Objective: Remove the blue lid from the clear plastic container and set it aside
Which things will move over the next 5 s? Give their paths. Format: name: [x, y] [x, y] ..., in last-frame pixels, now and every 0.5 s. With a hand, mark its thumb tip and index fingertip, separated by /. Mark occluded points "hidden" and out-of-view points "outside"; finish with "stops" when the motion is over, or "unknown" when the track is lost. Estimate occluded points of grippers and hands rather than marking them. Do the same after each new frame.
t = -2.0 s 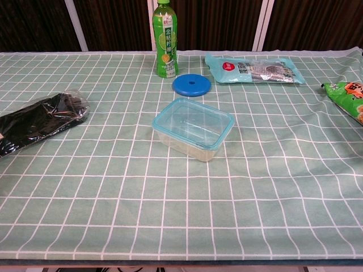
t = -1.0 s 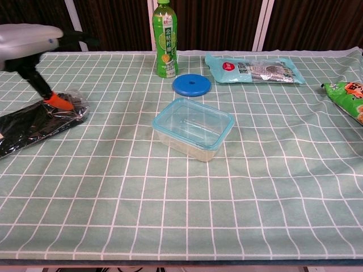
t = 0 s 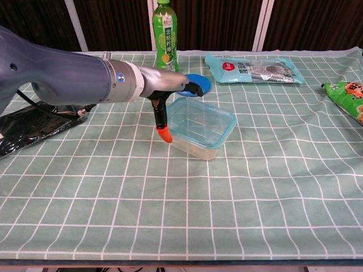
blue plastic lid: [196, 122] [207, 121] [220, 123] [231, 125] [232, 130] [233, 135] [235, 137] [243, 137] [247, 139] stops
clear plastic container: [196, 131] [206, 130] [217, 132] [228, 135] [229, 140] [230, 145] [233, 148] [240, 148] [245, 149] stops
left robot hand: [171, 142]/[202, 95] [184, 143]/[213, 100] [193, 145]/[227, 102] [201, 146]/[237, 105] [203, 152]/[238, 110] [204, 157]/[239, 115] [208, 160]/[243, 117] [216, 161]/[249, 117] [221, 163]/[253, 118] stops
right robot hand: outside outside outside [320, 115]/[322, 41] [291, 144]/[289, 72] [288, 166]/[285, 93] [278, 173]/[276, 100] [269, 175]/[268, 102] [265, 172]/[268, 101] [268, 170]/[271, 101] [266, 168]/[269, 98]

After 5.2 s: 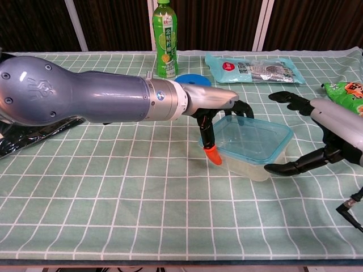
blue plastic lid: [246, 139] [246, 137] [247, 135] [248, 133] [247, 129] [248, 120] [264, 116] [281, 119] [290, 105] [313, 116] [324, 140]
clear plastic container: [244, 150] [244, 150] [247, 152] [249, 154] [248, 150] [248, 146] [249, 137] [233, 128] [212, 134] [207, 138] [207, 138]
left robot hand: [220, 164]/[252, 119] [220, 165]/[252, 120] [221, 167]/[255, 123] [222, 168]/[259, 124] [220, 164]/[259, 120] [217, 161]/[258, 112] [214, 155]/[254, 102] [199, 140]/[240, 88] [173, 120]/[215, 66] [130, 100]/[168, 39] [44, 91]/[78, 19]
right robot hand: [265, 167]/[269, 97] [262, 161]/[270, 92] [262, 148]/[273, 80] [268, 138]/[279, 71] [273, 134]/[282, 86] [270, 124]/[279, 111] [274, 115]/[286, 113] [282, 108]/[299, 111] [290, 92]/[308, 96] [332, 89]/[338, 81] outside

